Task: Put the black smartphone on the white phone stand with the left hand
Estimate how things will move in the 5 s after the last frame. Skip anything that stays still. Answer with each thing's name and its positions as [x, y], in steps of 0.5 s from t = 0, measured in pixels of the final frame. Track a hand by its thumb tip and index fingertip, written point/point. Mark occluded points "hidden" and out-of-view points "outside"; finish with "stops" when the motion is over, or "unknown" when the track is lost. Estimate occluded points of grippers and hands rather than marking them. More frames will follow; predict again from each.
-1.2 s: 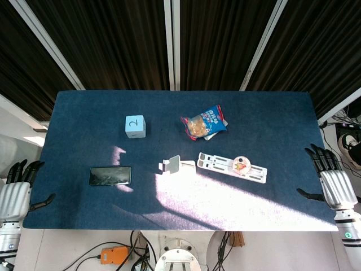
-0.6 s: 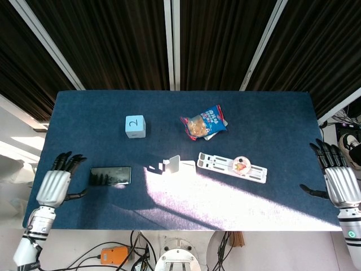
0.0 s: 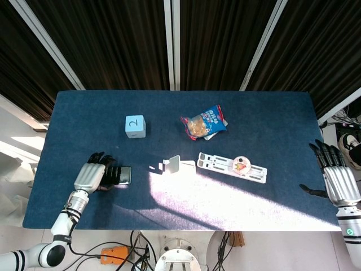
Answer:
black smartphone: [111, 176] [111, 175] [112, 173] [116, 166] [135, 159] [164, 158] [174, 158] [175, 158] [175, 160] stops
left robot hand: [108, 188]/[115, 160] [114, 187]/[118, 163] [117, 185]/[119, 163] [123, 176]/[121, 154] [142, 169]/[139, 145] [170, 168]/[167, 143] [180, 168]/[177, 145] [181, 168]/[178, 146] [182, 169]/[179, 147] [183, 174]/[180, 144] [160, 180]/[152, 141]
right robot hand: [300, 185]/[309, 144] [300, 186]/[309, 144] [301, 186]/[310, 145] [301, 187]/[312, 145] [303, 188]/[315, 147] [307, 189]/[319, 148] [308, 190]/[321, 149] [309, 190]/[322, 149] stops

